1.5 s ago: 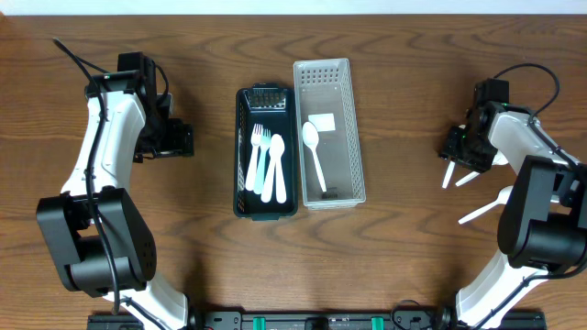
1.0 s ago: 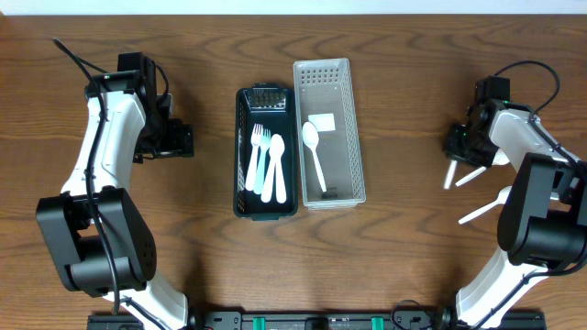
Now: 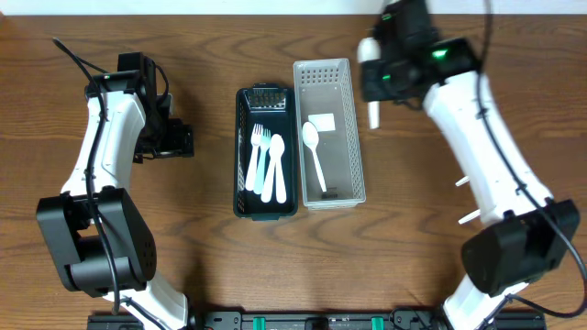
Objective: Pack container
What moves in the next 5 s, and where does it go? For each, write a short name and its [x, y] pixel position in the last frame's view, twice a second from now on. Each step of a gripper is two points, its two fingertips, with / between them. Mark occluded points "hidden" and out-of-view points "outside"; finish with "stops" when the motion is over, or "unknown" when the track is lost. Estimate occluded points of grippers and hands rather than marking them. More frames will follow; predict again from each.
white plastic spoon: [371, 80] [348, 114] [326, 148] stops
white plastic spoon: [488, 165] [488, 165] [488, 165] [488, 165] [488, 165] [488, 165] [488, 164] [475, 150] [413, 120] [342, 123] [333, 152]
robot's right gripper: [368, 86]/[369, 86] [322, 138]/[324, 137] [327, 130]/[341, 127] [518, 87]/[534, 98] [511, 147]/[523, 162] [487, 152]/[500, 167] [485, 158]/[493, 168] [485, 161]/[485, 161] [405, 75]/[405, 76] [333, 132]/[334, 132] [324, 144]/[337, 143]

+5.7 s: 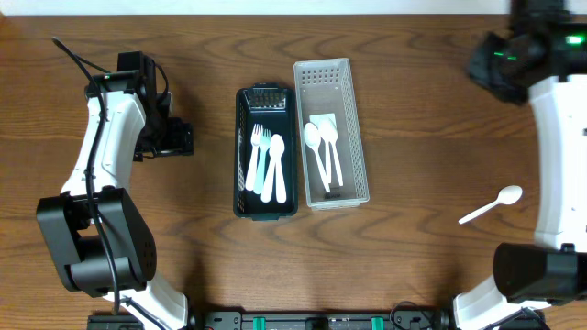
white plastic spoon: [493, 204] [493, 204] [493, 204] [493, 203] [480, 185] [420, 118] [378, 140] [336, 162] [327, 167] [327, 167] [322, 169]
robot's right gripper: [487, 77]/[499, 86] [501, 154]/[510, 165] [492, 195]/[500, 210] [493, 200]/[497, 208] [488, 197]/[489, 198] [391, 88]/[392, 88] [337, 135]/[337, 135] [319, 160]/[331, 158] [394, 87]/[402, 88] [394, 141]/[400, 143] [355, 158]/[361, 158]

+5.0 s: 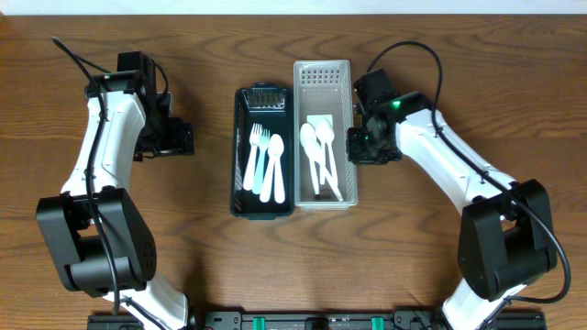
robot's left gripper: [147, 157]/[187, 153] [148, 156]/[188, 152] [144, 85]/[196, 88] [135, 94]/[189, 96] [140, 163]/[196, 167] [145, 181]/[200, 184] stops
robot's right gripper: [355, 158]/[361, 158] [375, 145]/[383, 146] [393, 54]/[439, 61] [435, 57]/[491, 65] [436, 161]/[491, 170] [440, 184]/[495, 195] [441, 184]/[496, 195] [487, 213]/[541, 237] [447, 177]/[497, 186] [435, 180]/[486, 184] [435, 180]/[485, 184]

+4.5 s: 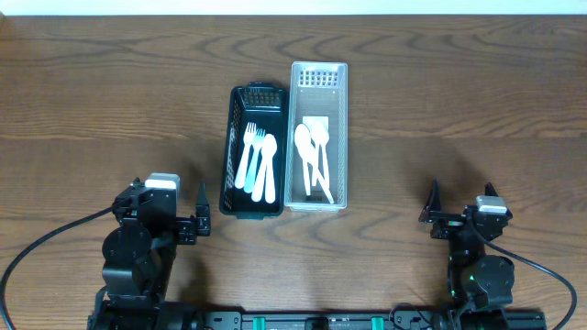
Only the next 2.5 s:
robot's left gripper: [146, 181]/[201, 184] [146, 181]/[201, 184] [149, 206]/[203, 211] [164, 180]/[214, 185] [167, 184]/[216, 189] [167, 184]/[216, 189]

